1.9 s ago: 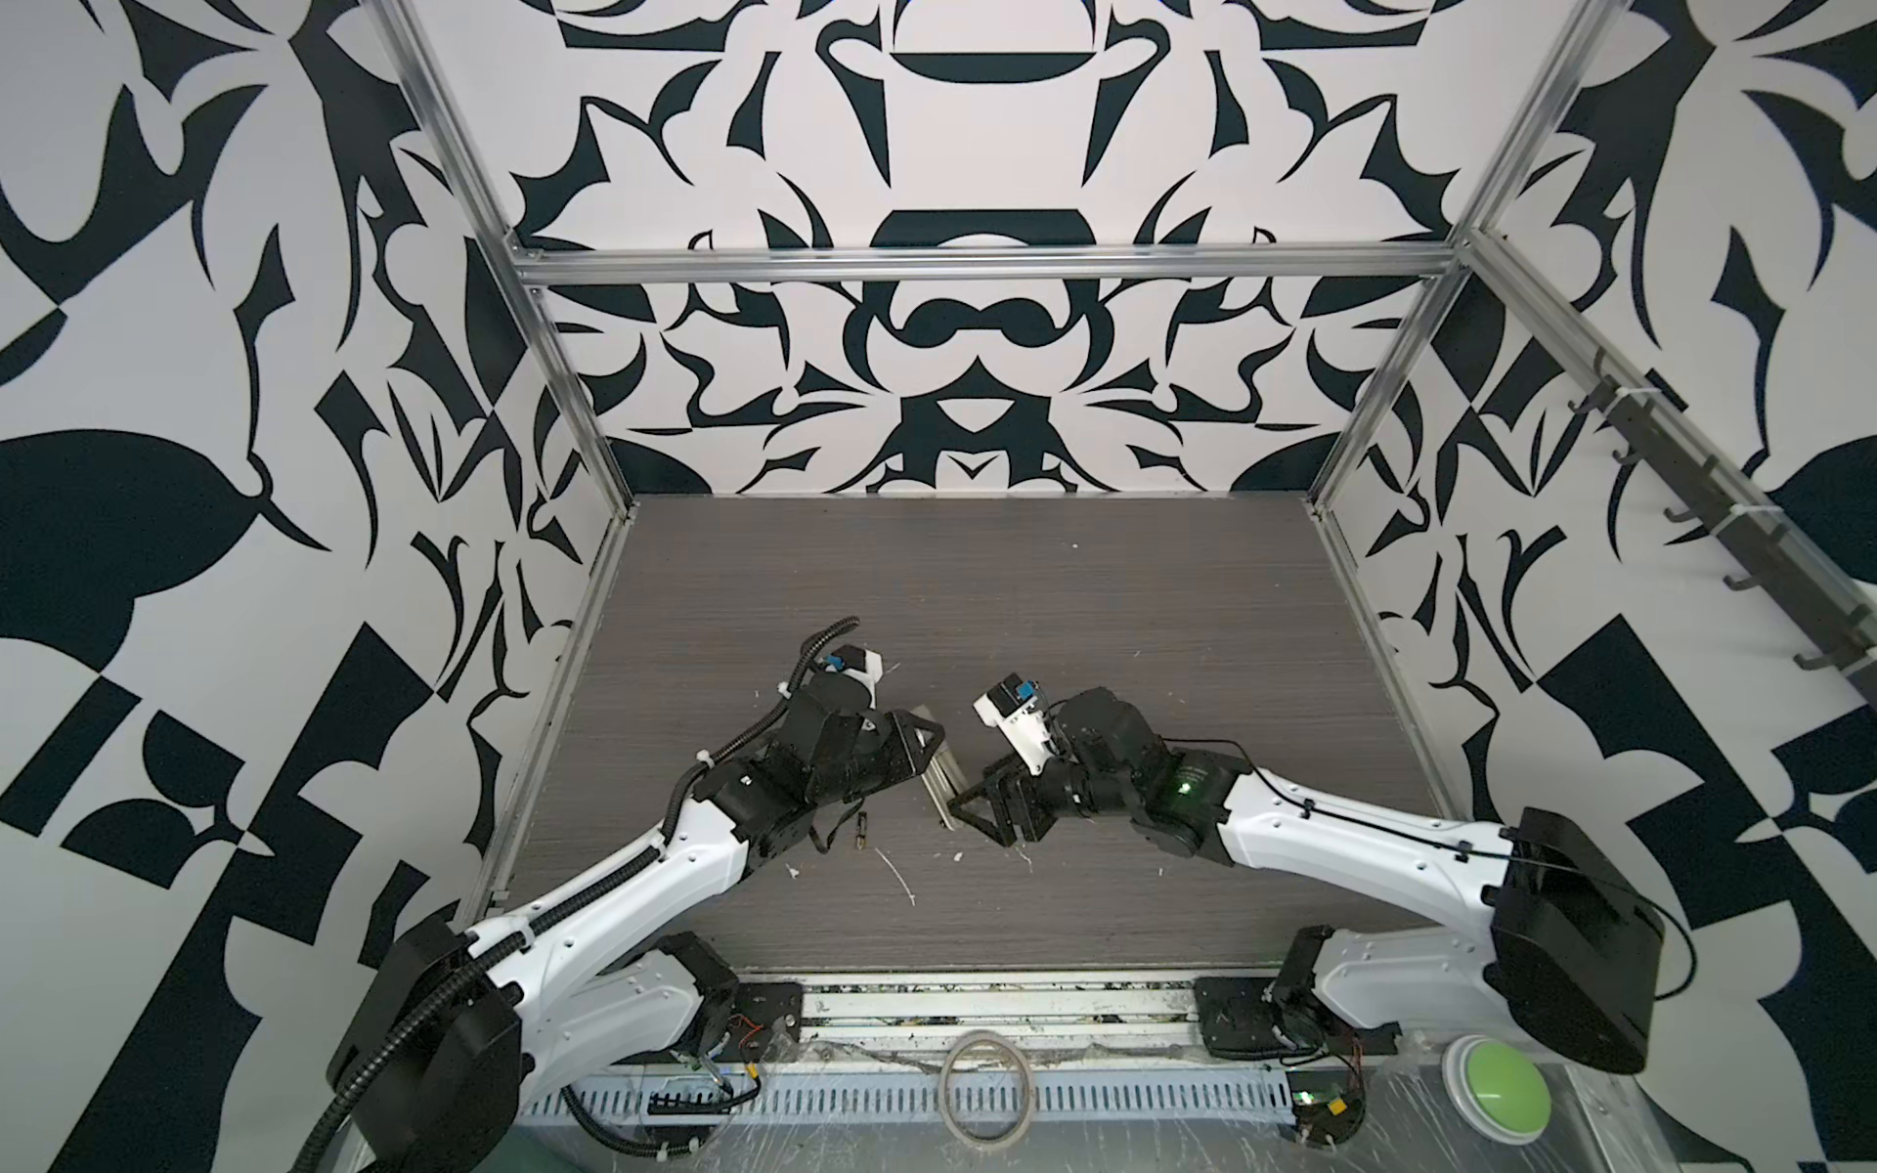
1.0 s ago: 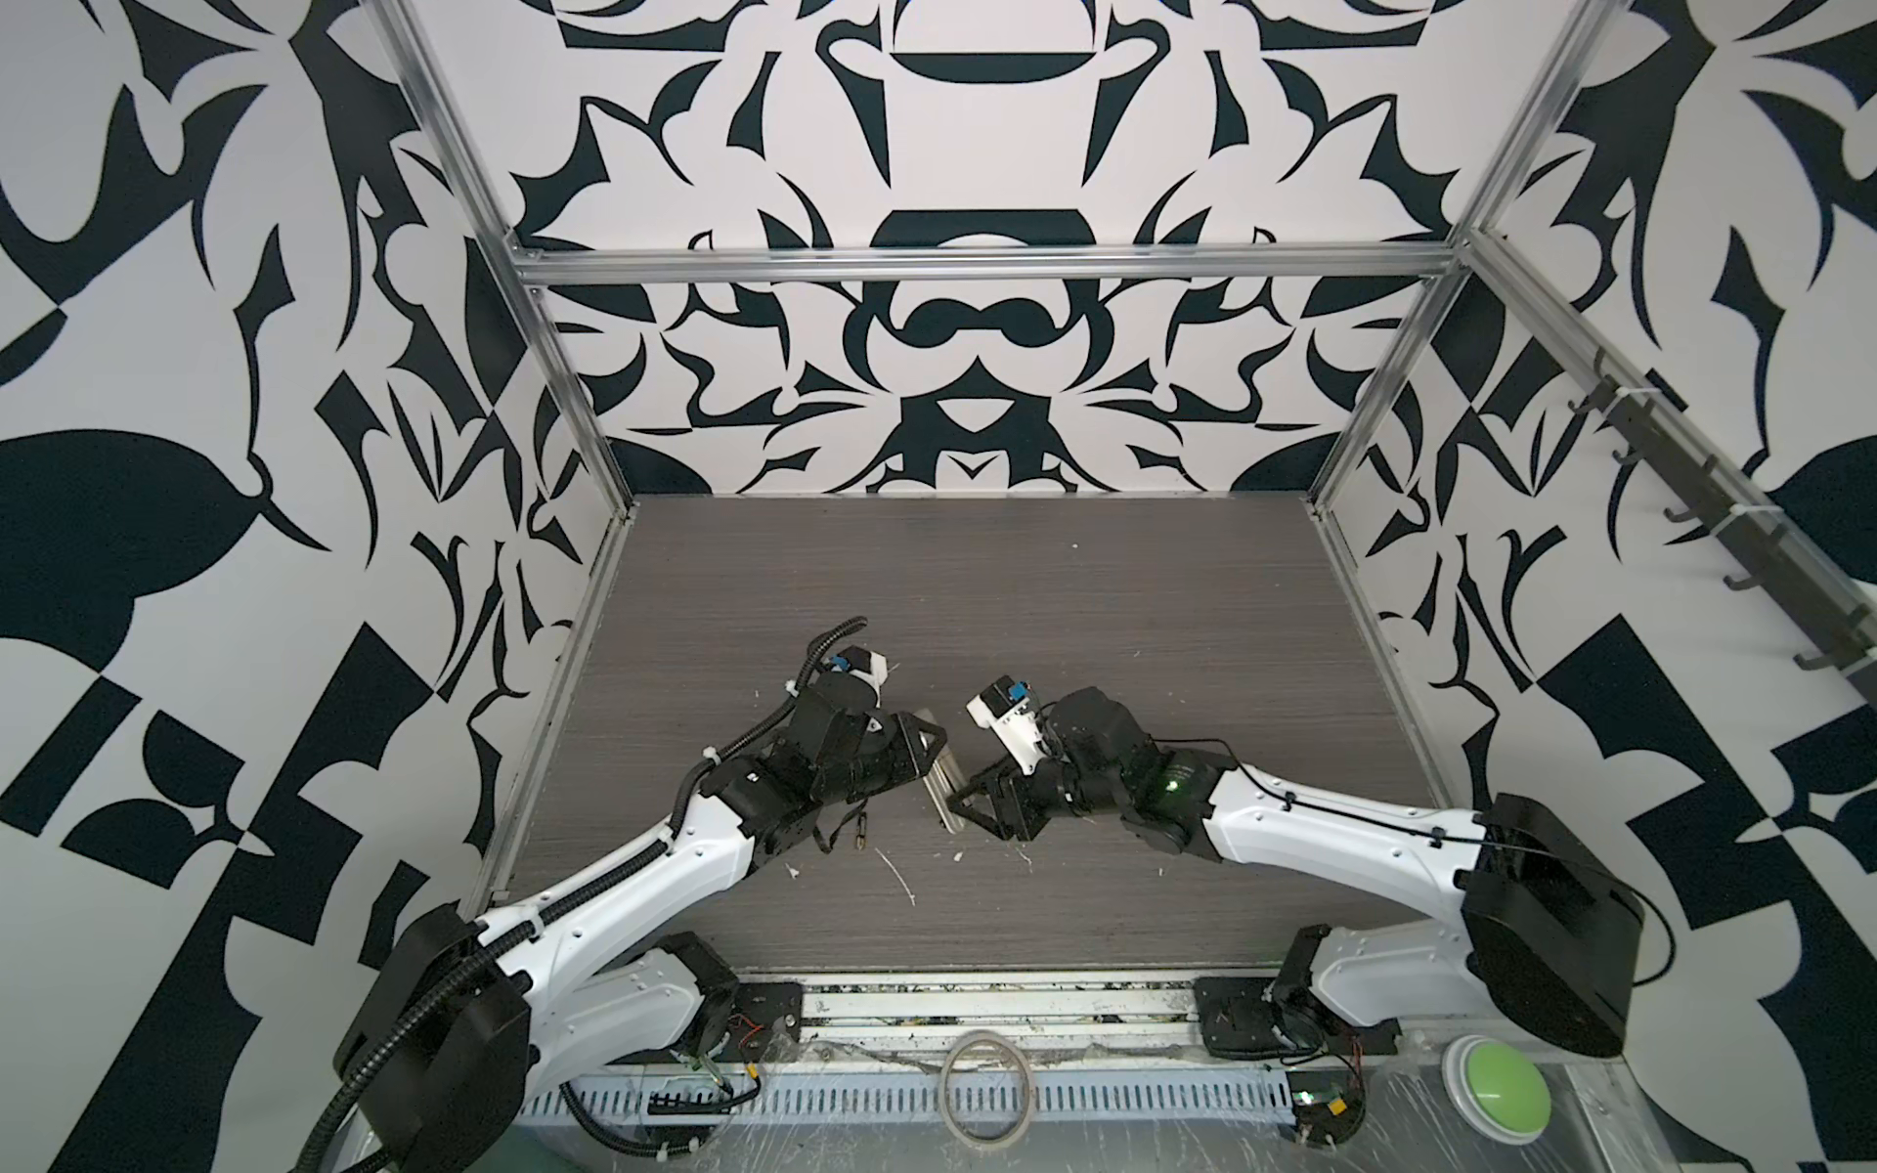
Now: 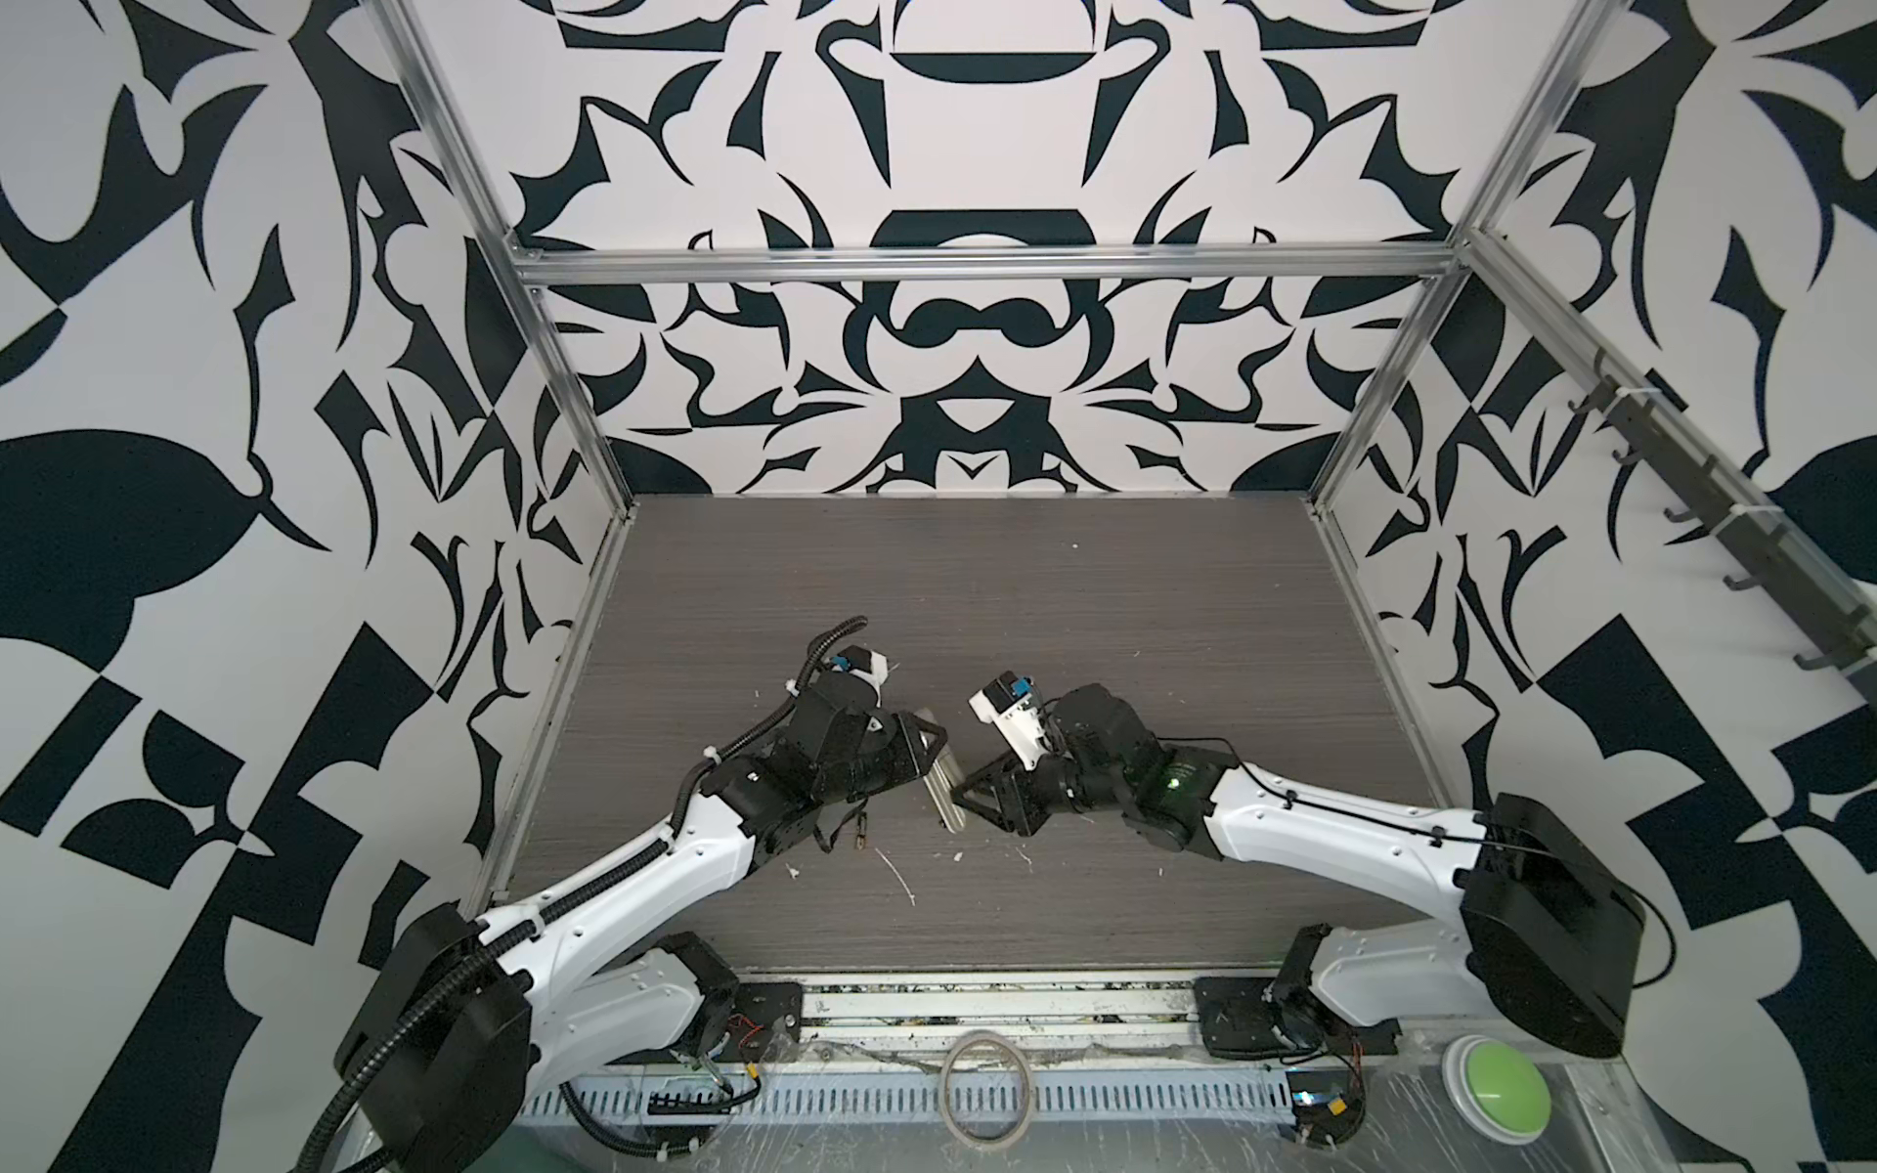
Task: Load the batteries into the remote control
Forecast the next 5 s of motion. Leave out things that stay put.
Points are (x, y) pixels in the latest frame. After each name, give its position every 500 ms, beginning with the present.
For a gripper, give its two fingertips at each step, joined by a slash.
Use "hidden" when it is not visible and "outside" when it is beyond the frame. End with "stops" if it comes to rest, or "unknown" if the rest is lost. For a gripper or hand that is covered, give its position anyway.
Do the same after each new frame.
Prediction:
beige remote control: (938, 771) (940, 770) (941, 769) (940, 769) (934, 774) (928, 779) (915, 789) stops
beige battery cover: (956, 795) (958, 791) (960, 786) (966, 782) (985, 776) (1005, 770) (1030, 772) (1042, 781) hidden hidden hidden
robot's left gripper: (931, 740)/(945, 734) (932, 739)/(946, 733) (933, 739)/(946, 733) (934, 737)/(947, 731) (932, 733)/(945, 728) (918, 746)/(931, 741) (901, 755)/(913, 752) stops
robot's right gripper: (953, 797)/(968, 784) (955, 794)/(968, 784) (957, 793)/(968, 784) (962, 791)/(972, 783) (965, 785)/(975, 776) (1003, 789)/(1015, 781) (1034, 794)/(1048, 786) (1048, 801)/(1063, 793) (1053, 809)/(1068, 801) stops

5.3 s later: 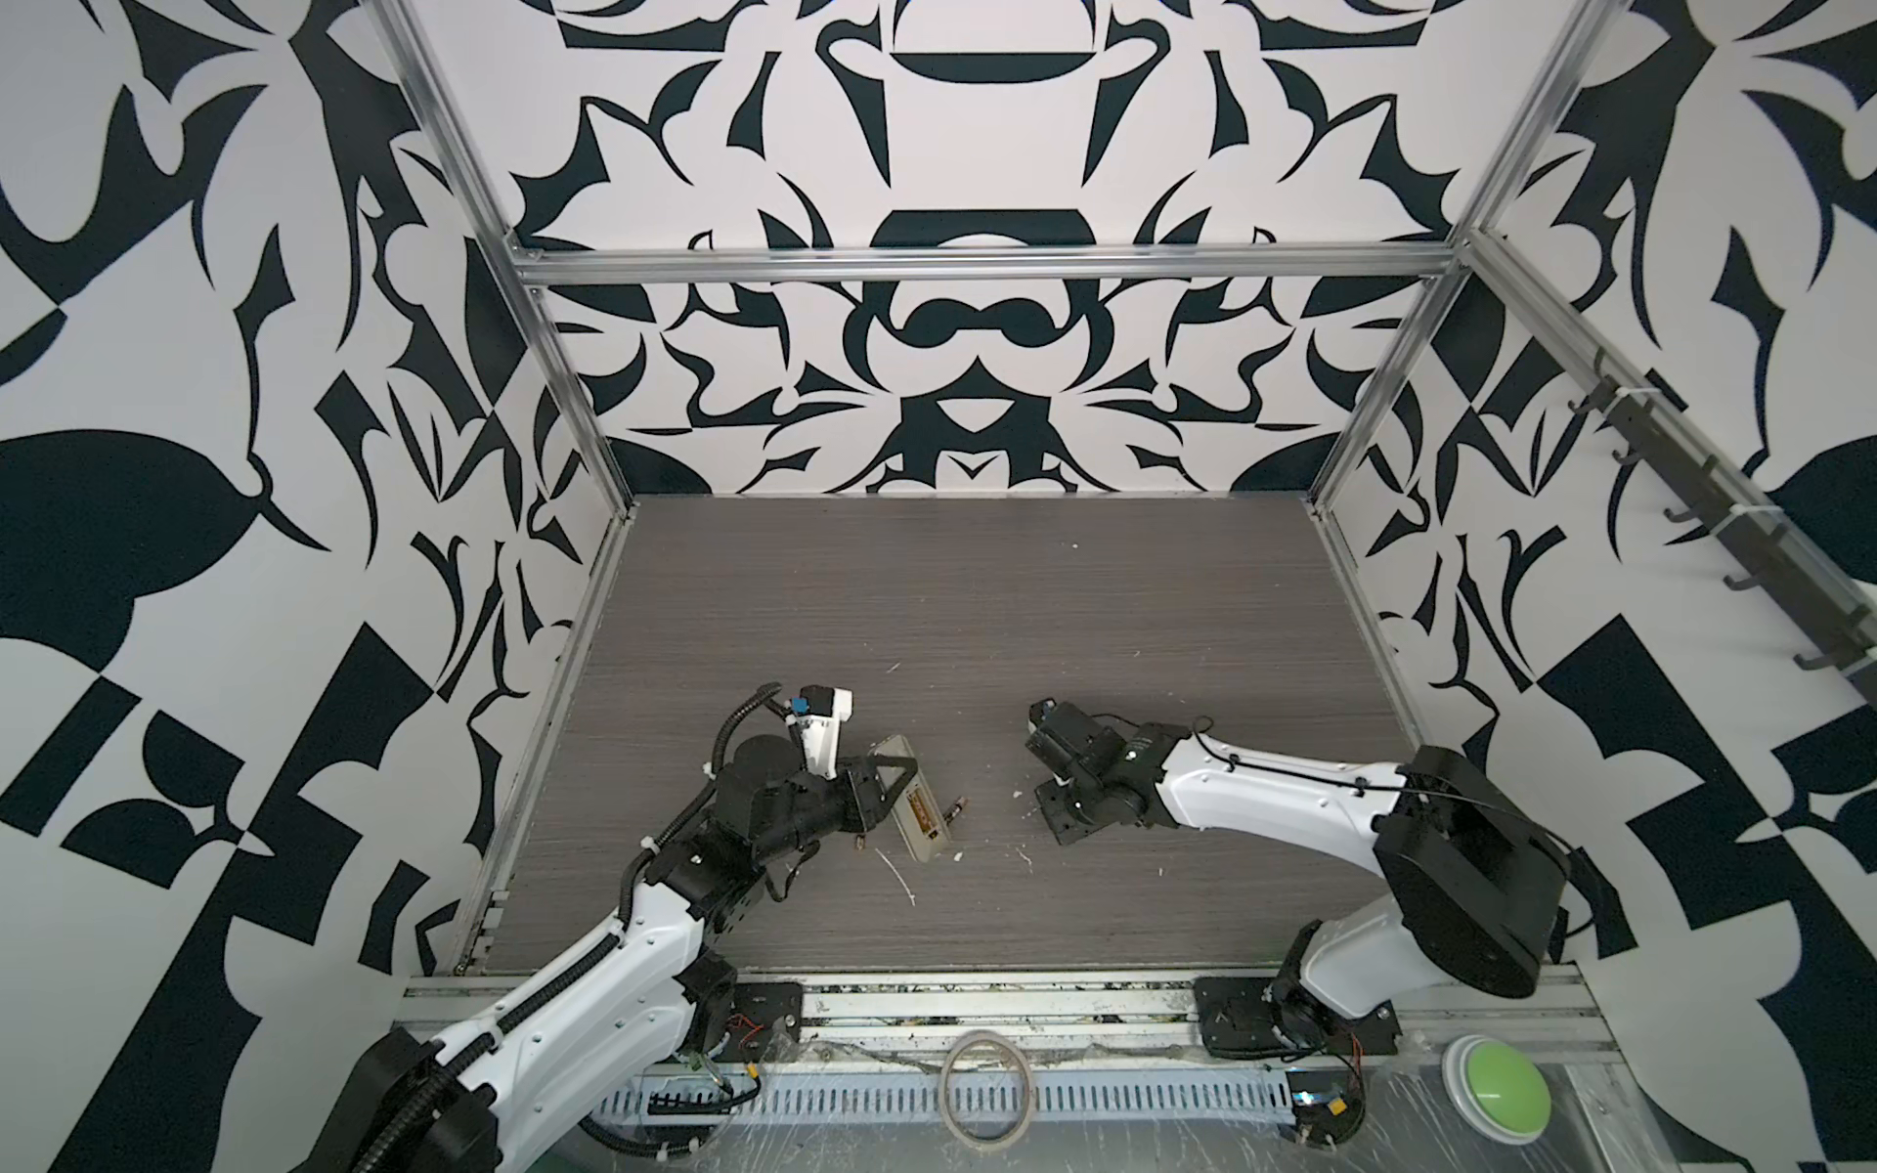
beige remote control: (912, 798) (901, 804) (892, 810) (886, 818) stops
robot's left gripper: (903, 764)/(914, 763) (892, 771)/(903, 770) (883, 782)/(895, 781) (878, 779)/(890, 780) (874, 788)/(886, 788) stops
robot's right gripper: (1050, 815)/(1082, 799) (1007, 803)/(1039, 787) (961, 808)/(993, 794) (949, 800)/(988, 787) (945, 804)/(988, 789) (946, 813)/(986, 798) (959, 810)/(974, 805) (979, 815)/(986, 812) (994, 834)/(1000, 830) (1005, 849)/(1014, 842) (1000, 851)/(1016, 840)

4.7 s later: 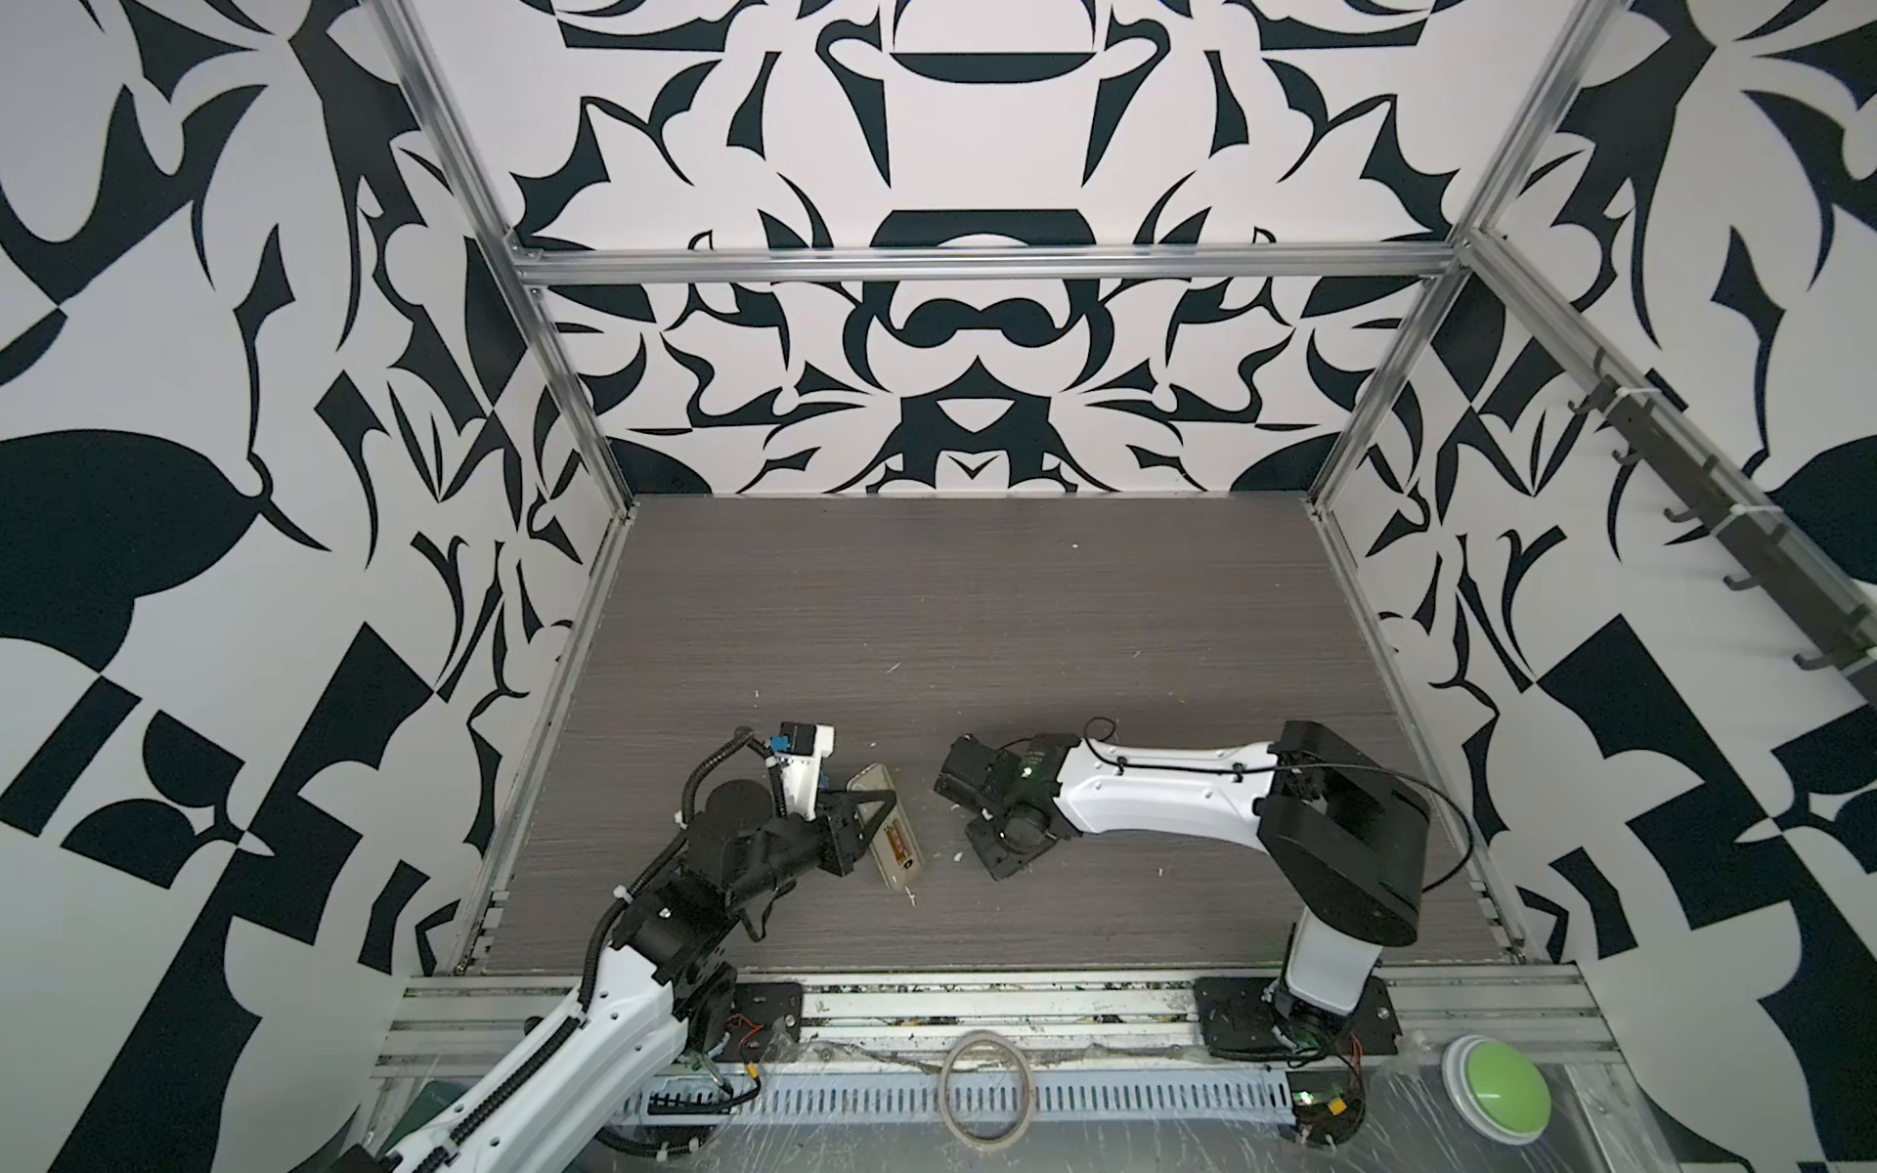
small dark battery: hidden hidden (1018, 856) (1018, 856) (1021, 859) (1021, 859) (1021, 854) (1008, 844) (988, 833) (965, 822) (940, 818)
robot's right gripper: (1002, 851)/(1016, 841) (1000, 851)/(1015, 840) (1002, 846)/(1017, 835) (1002, 844)/(1016, 834) (1002, 840)/(1018, 829) (1003, 839)/(1016, 830) (1003, 834)/(1009, 830) (999, 825)/(1005, 821) (983, 794)/(988, 790) (957, 791)/(961, 786) (925, 792)/(928, 785)

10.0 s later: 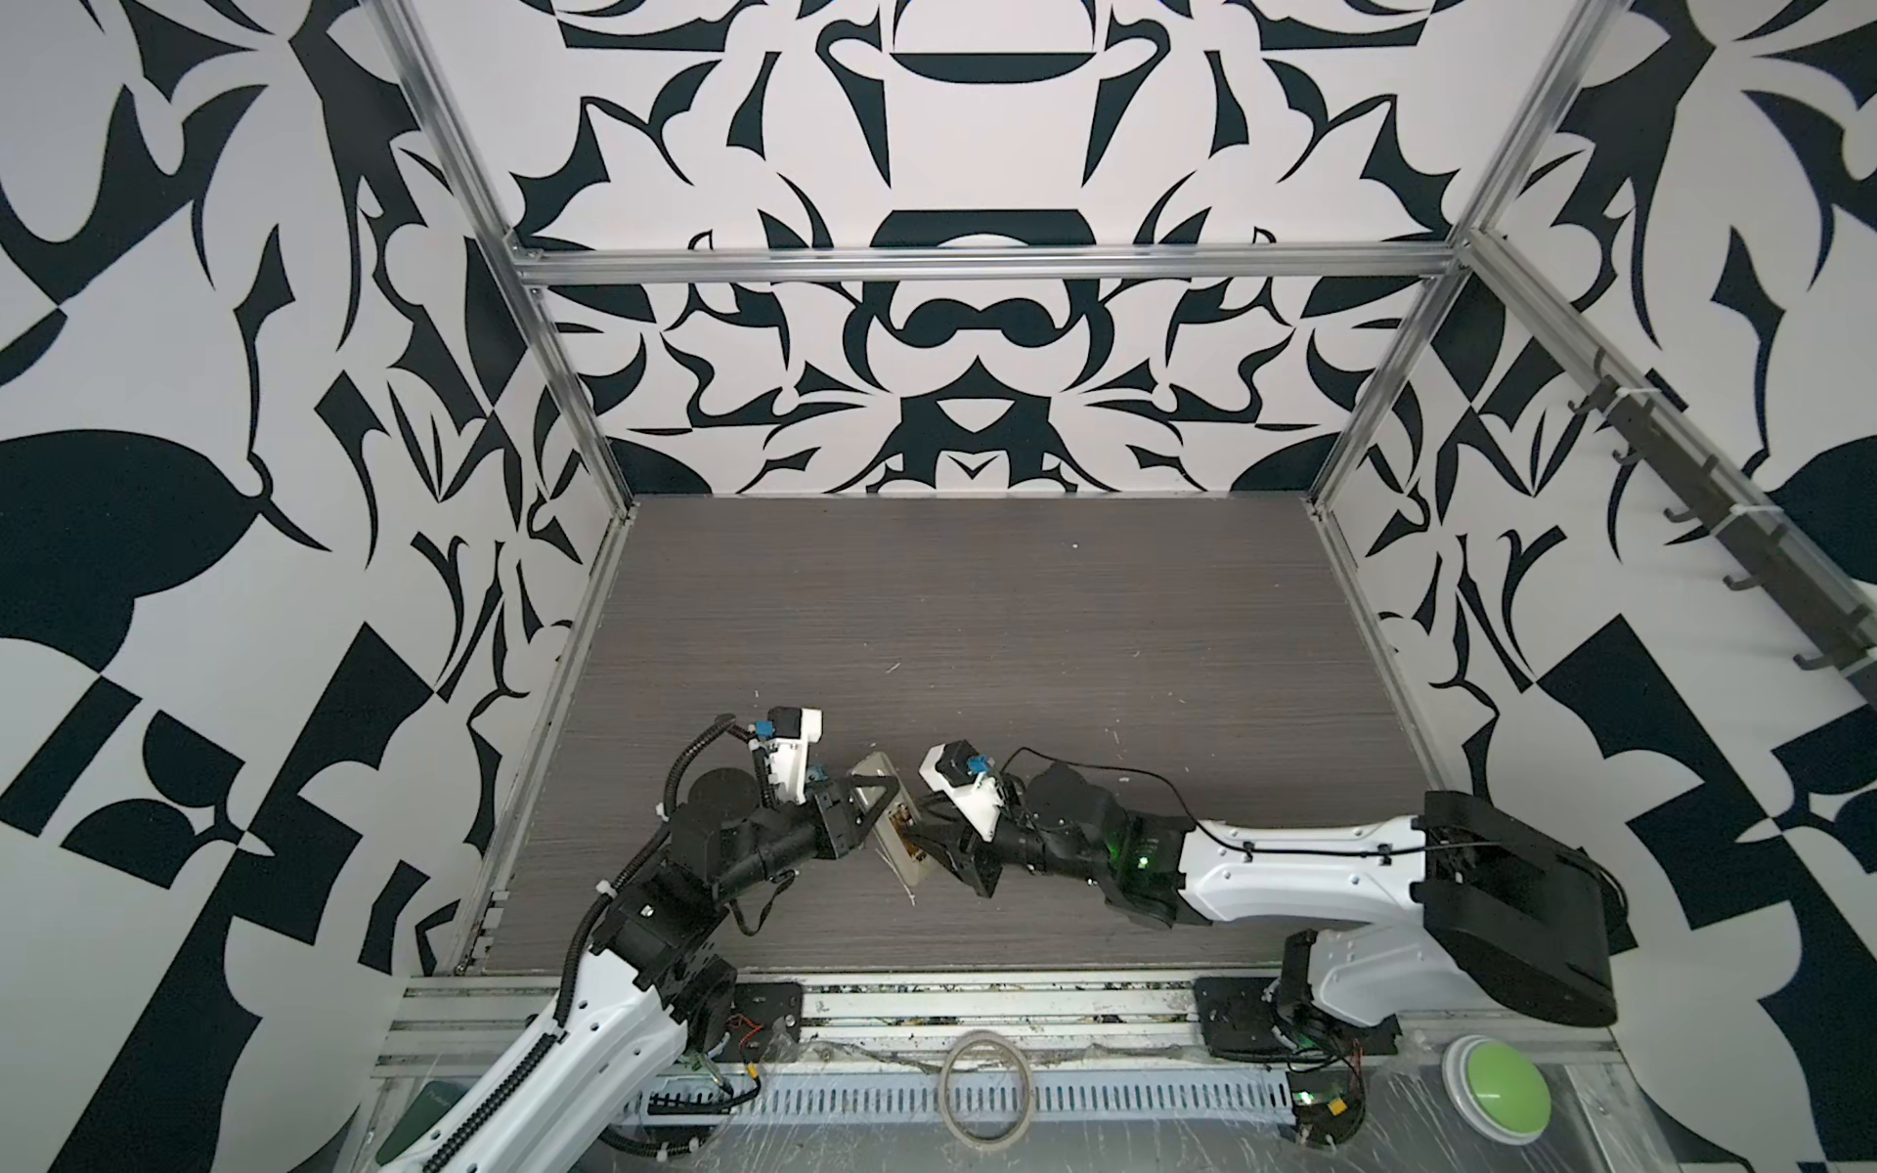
beige remote control: (895, 821) (892, 821) (894, 833) (905, 850) (914, 864) stops
small dark battery: (906, 839) (904, 839) (906, 853) (914, 871) (923, 887) stops
robot's left gripper: (887, 785)/(897, 784) (887, 784)/(897, 784) (887, 799)/(897, 798) (901, 817)/(910, 816) (912, 829)/(921, 830) stops
robot's right gripper: (905, 830)/(919, 803) (902, 835)/(918, 802) (928, 837)/(944, 795) (950, 857)/(957, 797) (936, 865)/(935, 833) (932, 869)/(930, 841) (933, 873)/(931, 847) (927, 874)/(925, 853) (925, 873)/(923, 856) stops

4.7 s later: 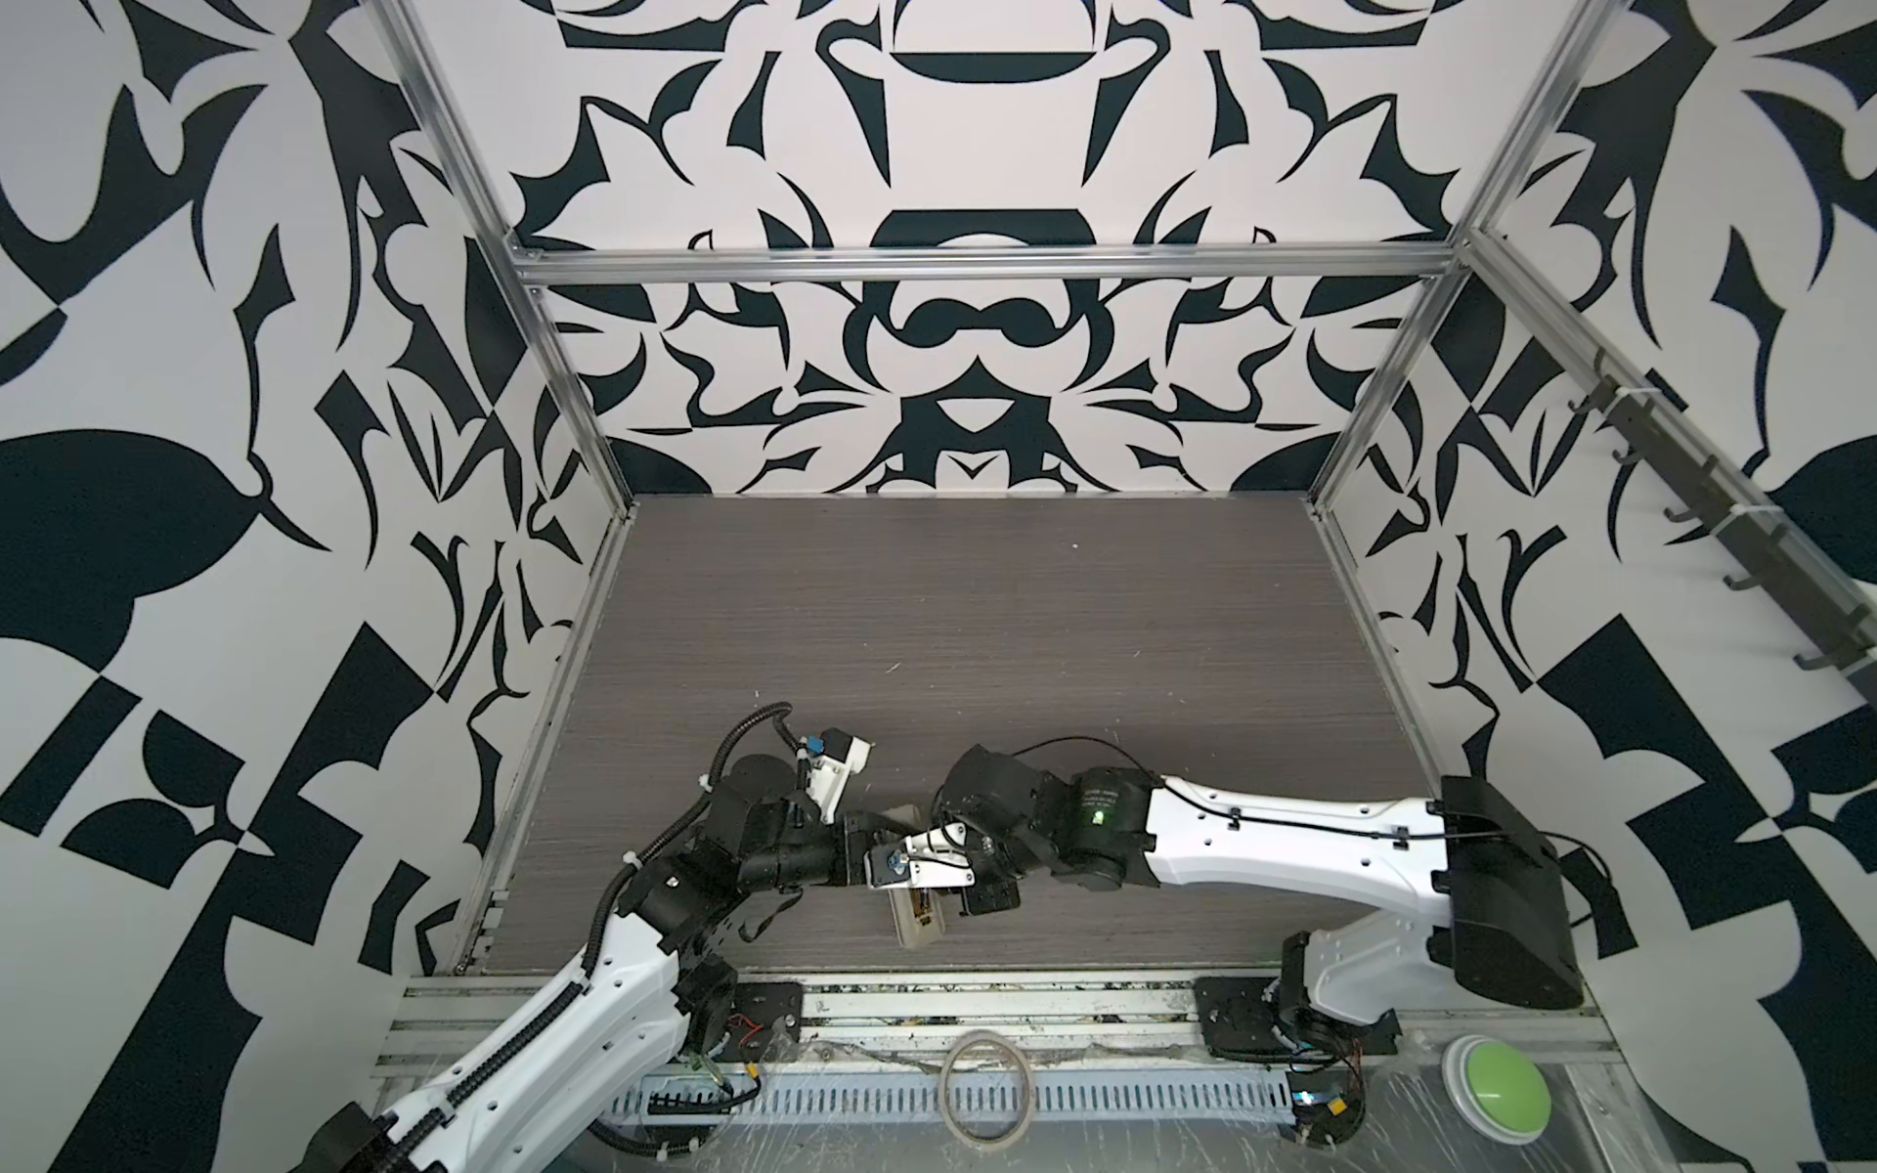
beige remote control: (912, 874) (911, 876) (910, 878) (910, 878) (912, 874) (907, 862) (890, 846) (844, 813) (814, 800) (784, 787) (760, 777)
small dark battery: (921, 900) (920, 903) (919, 905) (919, 904) (921, 900) (916, 887) (900, 868) (857, 830) (828, 813) (800, 796) (777, 783)
robot's left gripper: (912, 840)/(922, 839) (910, 842)/(920, 841) (908, 845)/(918, 844) (908, 843)/(918, 842) (906, 839)/(916, 838) (908, 828)/(917, 828) (886, 814)/(898, 812) (824, 780)/(836, 775) (773, 754)/(786, 747) (741, 747)/(754, 739) (736, 755)/(749, 746)
robot's right gripper: (922, 882)/(919, 865) (920, 886)/(917, 869) (917, 886)/(915, 874) (915, 876)/(915, 874) (914, 869)/(914, 867) (929, 875)/(927, 846) (946, 827)/(953, 787) (937, 813)/(951, 777) (909, 821)/(934, 792) (874, 831)/(917, 798) (851, 838)/(893, 810)

